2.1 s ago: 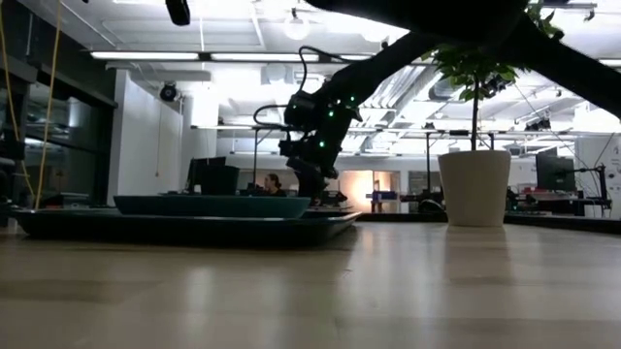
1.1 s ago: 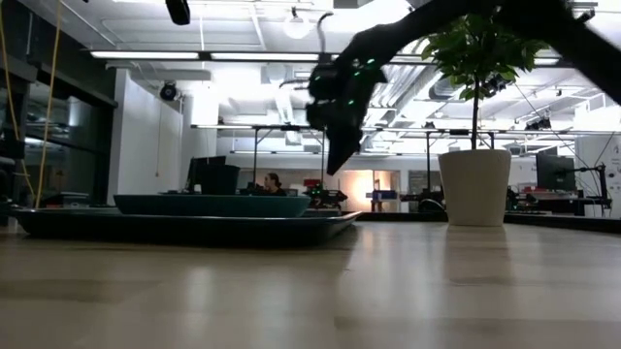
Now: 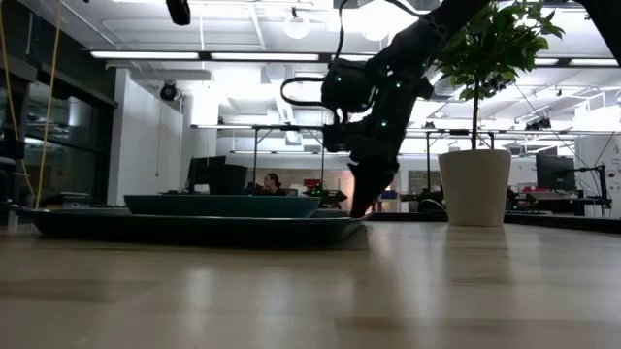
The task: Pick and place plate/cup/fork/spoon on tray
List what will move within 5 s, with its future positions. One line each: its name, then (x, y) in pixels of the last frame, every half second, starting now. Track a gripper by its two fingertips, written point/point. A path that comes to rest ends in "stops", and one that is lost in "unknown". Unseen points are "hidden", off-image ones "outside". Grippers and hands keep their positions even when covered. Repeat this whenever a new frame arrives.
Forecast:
dark green tray: (197, 227) (254, 229) (278, 230) stops
teal plate: (222, 207) (265, 207) (284, 207) stops
dark cup: (228, 186) (253, 186) (265, 186) stops
red-handled fork: hidden hidden hidden hidden hidden hidden hidden hidden (236, 52) (269, 62) (292, 74)
robot's left gripper: outside outside outside outside outside outside outside (22, 88)/(22, 88) (236, 52)/(236, 52) (279, 43)/(279, 43) (316, 54)/(316, 54)
robot's right gripper: (362, 221)/(362, 221) (413, 223)/(413, 223) (382, 126)/(382, 126) (402, 130)/(402, 130) (397, 126)/(397, 126) (396, 122)/(396, 122) (378, 101)/(378, 101) (349, 19)/(349, 19) outside outside/(336, 19) (316, 48)/(326, 67)

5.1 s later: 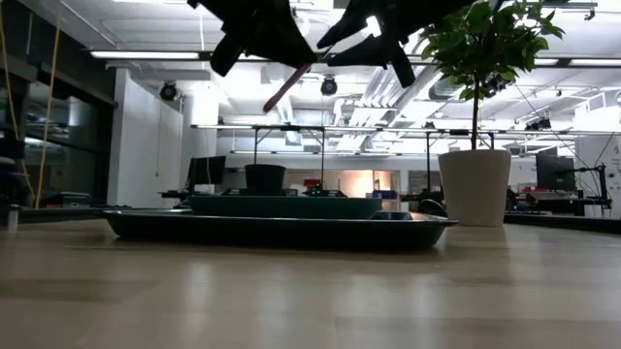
red-handled fork: (296, 78) (321, 75) (462, 85) (434, 82) (407, 79) (387, 97) (385, 137) (383, 159) (365, 174) (370, 201) (373, 208)
robot's left gripper: (315, 54)/(315, 54) (320, 56)/(325, 50) outside outside outside outside outside outside stops
robot's right gripper: (320, 51)/(328, 66) (334, 59)/(334, 59) (425, 68)/(425, 68) (405, 51)/(405, 51) (385, 36)/(385, 36) (348, 87)/(348, 87) (360, 127)/(360, 127) (363, 156)/(363, 156) (337, 166)/(337, 166) (335, 196)/(334, 196) (334, 204)/(334, 204)

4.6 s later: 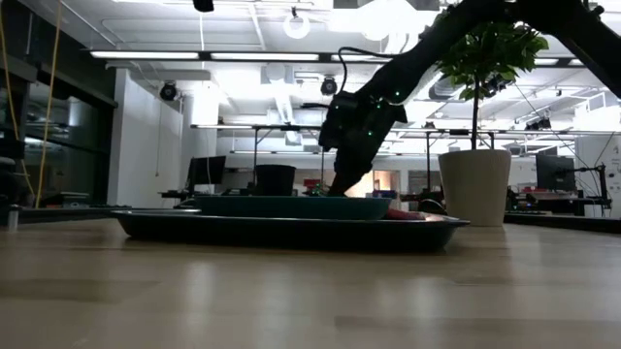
robot's right gripper: (332, 199)/(332, 199) (334, 206)/(334, 206) (328, 203)/(328, 203) (329, 219)/(329, 220) (329, 218)/(331, 219) (332, 194)/(334, 196) (358, 208)/(358, 208) (352, 213)/(352, 213) (351, 217)/(351, 217) (343, 214)/(343, 214) (329, 192)/(329, 192)

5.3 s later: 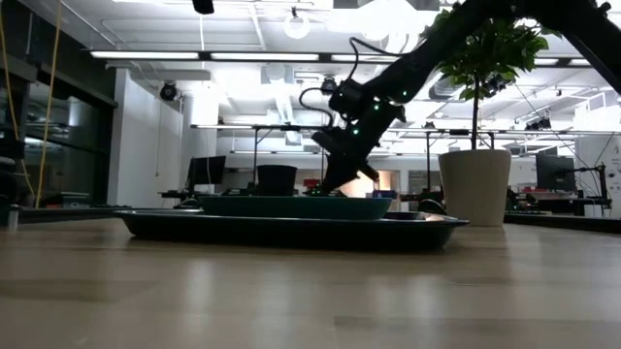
robot's right gripper: (324, 192)/(324, 192) (323, 205)/(323, 205) (329, 208)/(329, 208) (326, 214)/(326, 214) (316, 211)/(316, 211) (336, 165)/(336, 165) (369, 92)/(369, 92) outside outside outside outside

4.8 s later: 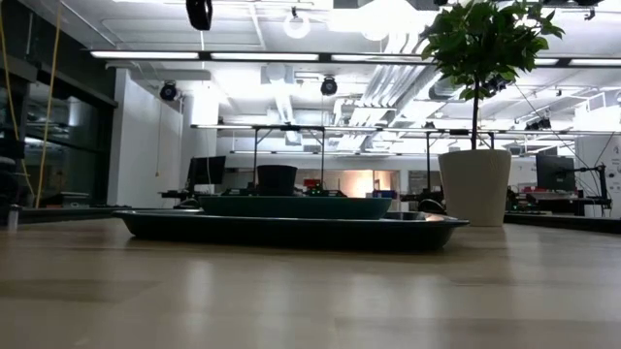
robot's left gripper: outside outside (175, 24)/(175, 23) (141, 34)/(141, 34) (131, 47)/(131, 47) (135, 51)/(135, 51) stops
robot's right gripper: outside outside outside outside outside outside outside (495, 47)/(495, 47) (490, 100)/(490, 100) stops

